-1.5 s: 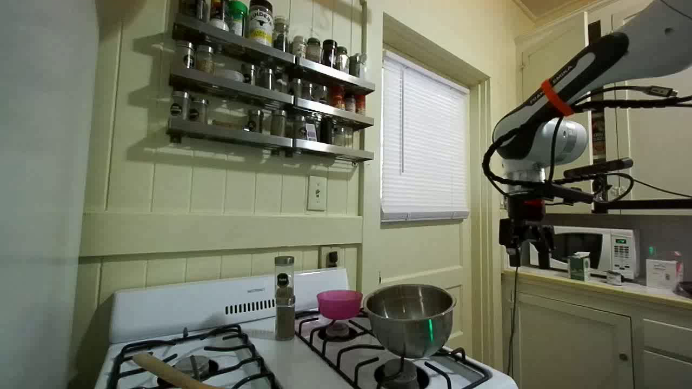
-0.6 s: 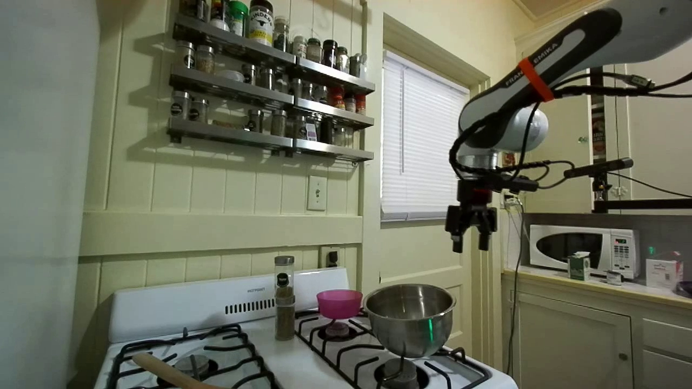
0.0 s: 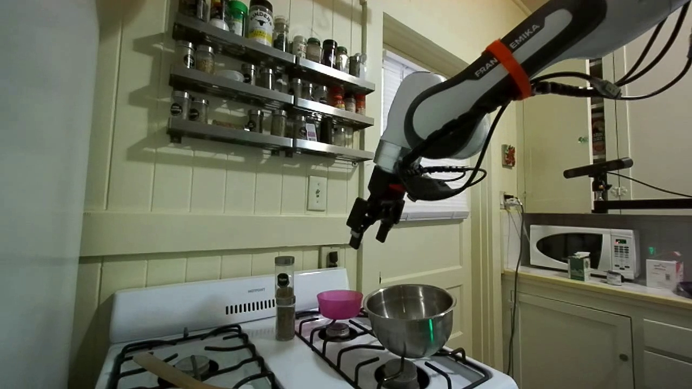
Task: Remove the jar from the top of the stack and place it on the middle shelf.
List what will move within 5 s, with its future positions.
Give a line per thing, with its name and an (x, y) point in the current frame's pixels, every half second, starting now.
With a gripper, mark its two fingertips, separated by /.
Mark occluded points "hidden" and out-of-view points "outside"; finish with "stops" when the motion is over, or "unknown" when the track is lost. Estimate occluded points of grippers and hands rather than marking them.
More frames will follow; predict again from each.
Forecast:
gripper: (380, 241)/(356, 248) (368, 241)/(345, 249) (356, 241)/(332, 247) (340, 255)/(314, 261) (325, 264)/(299, 270) (315, 266)/(289, 272) (306, 270)/(291, 275) (306, 271)/(288, 278) (302, 274)/(283, 282) (301, 276)/(283, 284) (305, 279)/(287, 288)

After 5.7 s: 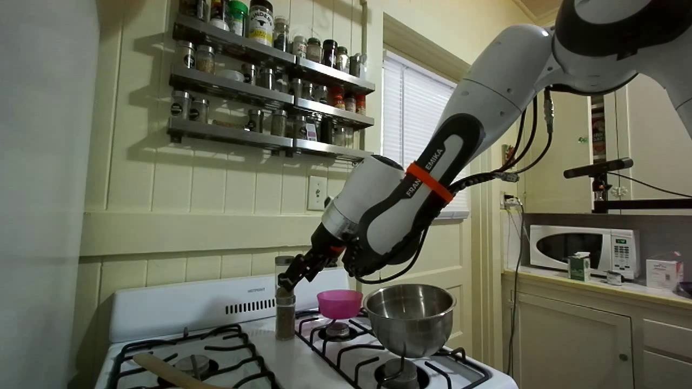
glass spice jar with black label: (284, 277) (284, 277) (284, 277) (284, 276) (284, 276) (278, 263) (269, 242) (300, 182) (332, 121) (353, 83) (346, 80)
gripper: (306, 279)/(287, 289) (301, 279)/(284, 289) (298, 272)/(279, 282) (294, 270)/(276, 281) (290, 271)/(275, 281) (286, 271)/(274, 279) (274, 240)/(261, 245) (328, 176)/(316, 176) (348, 109)/(333, 106) (362, 84)/(346, 80) (357, 80)/(341, 75)

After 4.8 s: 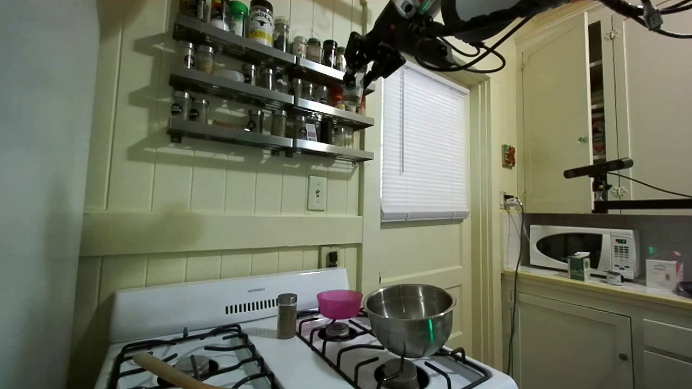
glass spice jar with black label: (354, 86) (334, 69) (314, 58) (304, 59) (299, 64) (296, 70) (290, 74) (286, 76) (285, 80) stops
gripper: (361, 86)/(346, 81) (342, 69)/(327, 64) (321, 57)/(307, 52) (311, 59)/(297, 55) (304, 65)/(290, 61) (304, 71)/(291, 68) (297, 76)/(283, 73) (293, 75)/(279, 72) (292, 83)/(279, 80) (291, 88)/(278, 84) (290, 89)/(277, 85)

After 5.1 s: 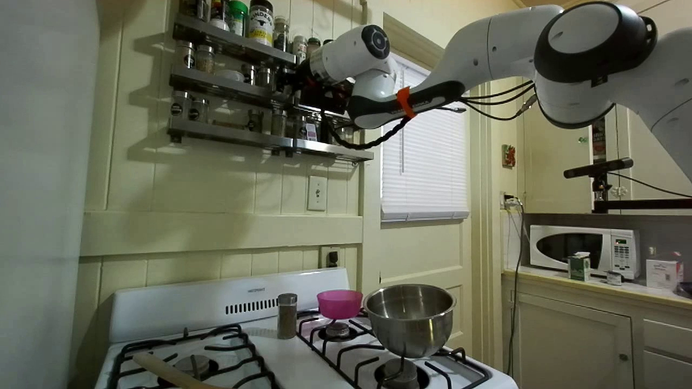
gripper: (290, 89)/(277, 85) (297, 90)/(273, 84) (299, 86)/(272, 78) (311, 76)/(282, 71) (313, 83)/(299, 81) (305, 92)/(304, 92) (296, 89)/(296, 89) (293, 85)/(293, 85) (290, 85)/(290, 85) (287, 85)/(287, 85) (283, 88)/(283, 88)

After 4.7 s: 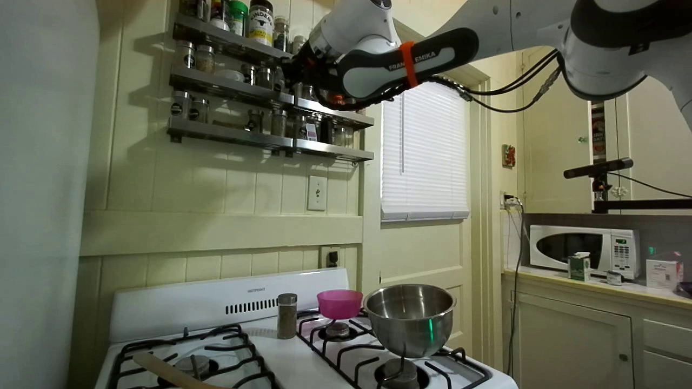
gripper: (286, 85)/(286, 85) (282, 89)/(282, 89) (278, 90)/(278, 90) (273, 83)/(273, 83) (272, 76)/(272, 76) (271, 77)/(271, 77) (276, 75)/(276, 75) (279, 73)/(279, 72) (270, 81)/(270, 81) (283, 77)/(282, 77) (295, 81)/(295, 81)

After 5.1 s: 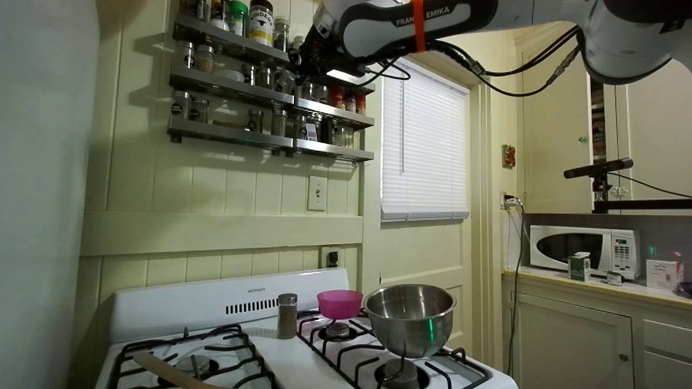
gripper: (298, 83)/(298, 83) (297, 90)/(296, 90) (290, 88)/(290, 88) (292, 83)/(291, 83) (291, 83)/(291, 82) (289, 81)/(289, 81) (289, 79)/(289, 79) (288, 84)/(288, 84) (288, 88)/(288, 88) (282, 82)/(282, 82) (279, 67)/(279, 67)

